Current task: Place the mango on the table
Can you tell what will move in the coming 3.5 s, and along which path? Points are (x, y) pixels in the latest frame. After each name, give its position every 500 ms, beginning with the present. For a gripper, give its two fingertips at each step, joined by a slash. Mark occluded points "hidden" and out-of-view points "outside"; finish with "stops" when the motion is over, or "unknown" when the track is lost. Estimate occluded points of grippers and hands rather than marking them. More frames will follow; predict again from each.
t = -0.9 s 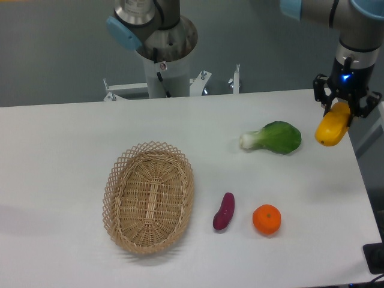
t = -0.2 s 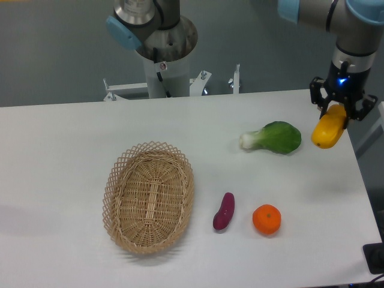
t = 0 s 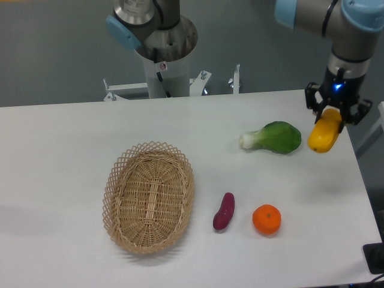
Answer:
yellow mango: (325, 131) (304, 161) (292, 181) (282, 184) (279, 183) (274, 181) stops
gripper: (336, 128)/(320, 122) (314, 159)/(297, 155) (303, 177)/(287, 172) (294, 181)/(279, 176) (299, 180)/(270, 170) (326, 180)/(292, 169) (377, 140)/(337, 128) outside/(355, 88)

